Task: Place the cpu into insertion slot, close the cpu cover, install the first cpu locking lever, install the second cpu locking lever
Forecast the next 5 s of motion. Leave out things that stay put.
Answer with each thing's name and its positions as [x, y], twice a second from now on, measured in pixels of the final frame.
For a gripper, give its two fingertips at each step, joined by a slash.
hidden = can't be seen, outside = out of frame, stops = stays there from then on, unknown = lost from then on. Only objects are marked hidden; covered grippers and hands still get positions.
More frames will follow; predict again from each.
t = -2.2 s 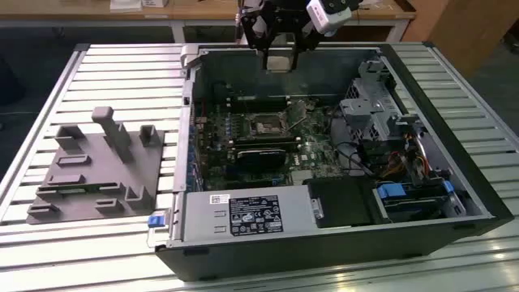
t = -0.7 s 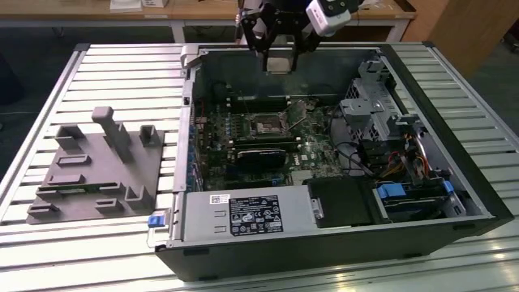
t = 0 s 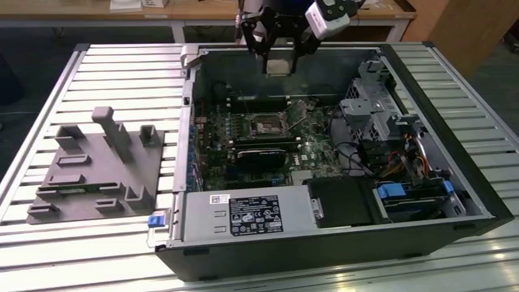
silver square CPU: [278, 67] [278, 70] [277, 72] [277, 74] [277, 75] [277, 77] [276, 79] [276, 80] [276, 82] stops
gripper: [289, 79]/[266, 79] [289, 81]/[265, 81] [288, 83]/[265, 83] [288, 85]/[265, 85] [288, 87]/[265, 87] [287, 88]/[265, 89] [287, 90]/[265, 90] [287, 91]/[265, 92] stops

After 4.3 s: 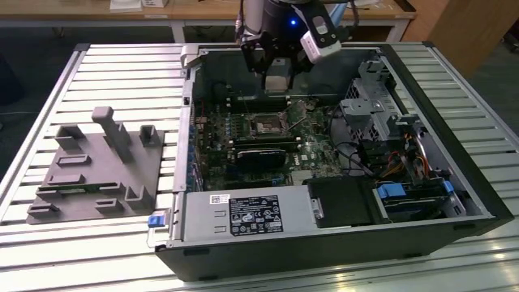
silver square CPU: [276, 83] [276, 85] [276, 87] [276, 89] [275, 92] [275, 94] [274, 97] [274, 101] [274, 104] [274, 107] [274, 108]
gripper: [286, 93]/[265, 94] [286, 95]/[264, 95] [286, 96]/[264, 97] [286, 98]/[264, 99] [285, 101]/[264, 101] [285, 103]/[264, 104] [285, 106]/[264, 106] [284, 109]/[264, 110] [284, 112]/[264, 113] [284, 114]/[264, 115] [284, 117]/[264, 118]

